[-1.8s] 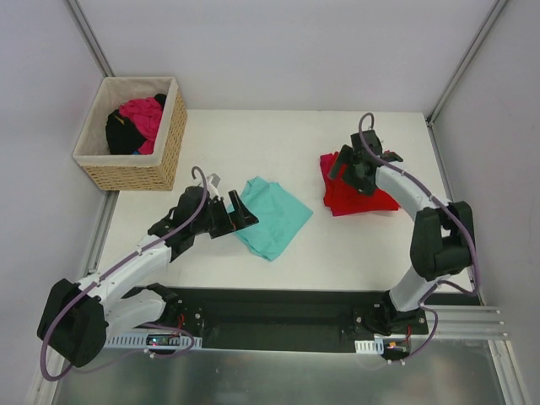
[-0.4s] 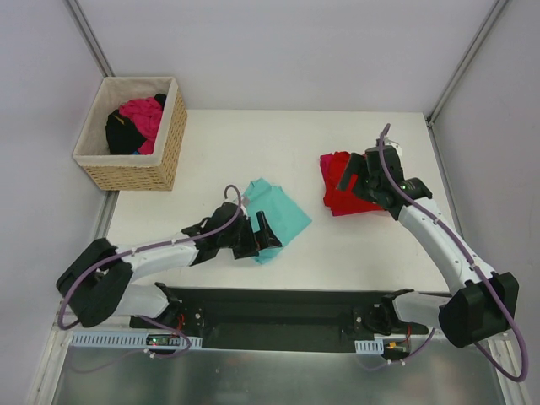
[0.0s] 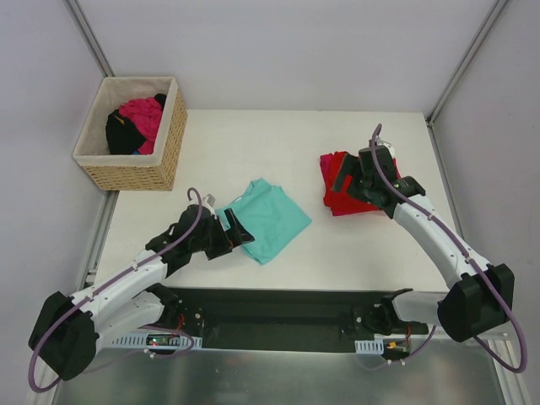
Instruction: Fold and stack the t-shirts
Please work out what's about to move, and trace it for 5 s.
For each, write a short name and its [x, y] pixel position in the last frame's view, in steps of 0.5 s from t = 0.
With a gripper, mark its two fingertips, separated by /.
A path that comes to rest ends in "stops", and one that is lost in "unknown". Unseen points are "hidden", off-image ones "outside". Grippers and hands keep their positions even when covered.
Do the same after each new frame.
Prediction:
teal folded t-shirt: [267, 220] [267, 220] [267, 219] [268, 217] [268, 212] [268, 212] [268, 212] [270, 211] [277, 209] [276, 211] [261, 219]
robot's left gripper: [233, 248]/[254, 238] [217, 242]/[240, 229] [216, 230]/[238, 216] [227, 209]/[248, 195] [233, 179]/[251, 165] [219, 220]/[237, 206] [220, 243]/[238, 227] [243, 237]/[259, 224] [257, 238]/[257, 237] [257, 238]/[257, 238] [233, 246]/[233, 245]
robot's right gripper: [335, 185]/[363, 195] [334, 186]/[361, 195] [333, 188]/[361, 197] [333, 189]/[360, 198] [332, 190]/[360, 198] [330, 190]/[357, 198] [329, 191]/[356, 199] [329, 191]/[357, 199] [329, 191]/[357, 199] [313, 196]/[338, 202] [282, 188]/[302, 194]

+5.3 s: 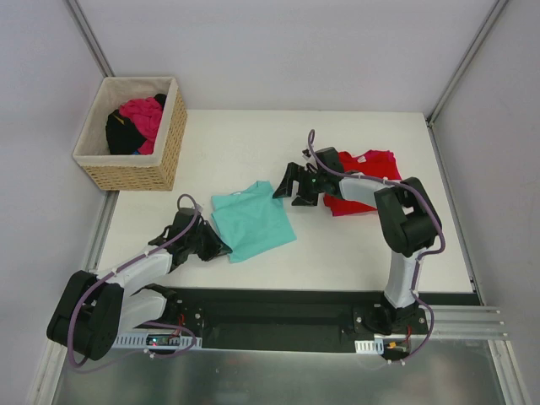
teal folded t-shirt: [252, 222] [251, 221] [247, 219] [248, 221] [263, 206] [298, 183] [335, 161] [358, 157] [367, 166] [368, 170] [366, 176]
robot's left gripper: [230, 250]/[231, 249] [229, 249]/[230, 249] [227, 248]/[228, 248] [227, 248]/[227, 248] [236, 221]/[236, 221] [278, 187]/[279, 187] [310, 164]/[310, 164] [336, 169]/[337, 169] [344, 184]/[345, 183] stops
robot's right gripper: [274, 196]/[292, 203] [259, 194]/[275, 200] [248, 198]/[263, 203] [259, 207]/[260, 207] [270, 193]/[270, 193] [307, 158]/[307, 159] [348, 144]/[348, 144] [371, 142]/[372, 142] [380, 150]/[380, 151] [384, 158]/[384, 158] [380, 153]/[391, 165]

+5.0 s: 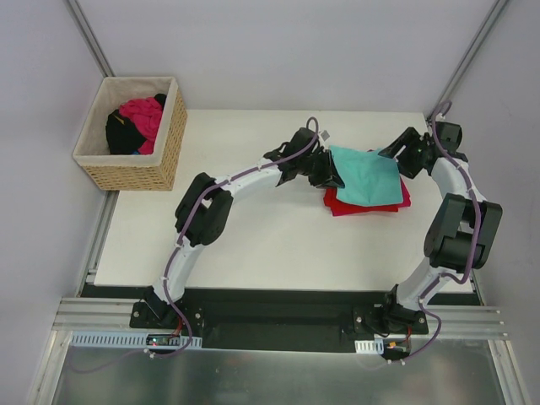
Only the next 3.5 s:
robot's left gripper: [342, 187]/[345, 186] [327, 200]/[347, 193] [306, 174]/[327, 168] [302, 179]/[324, 174] [298, 187]/[319, 182] [271, 194]/[295, 190] [225, 204]/[253, 200] [218, 203]/[246, 199]
robot's right gripper: [381, 153]/[393, 166] [390, 139]/[410, 154] [360, 138]/[380, 149] [346, 164]/[364, 176] [338, 166]/[360, 173] [326, 175]/[351, 178] [295, 196]/[321, 189] [297, 195]/[324, 187]

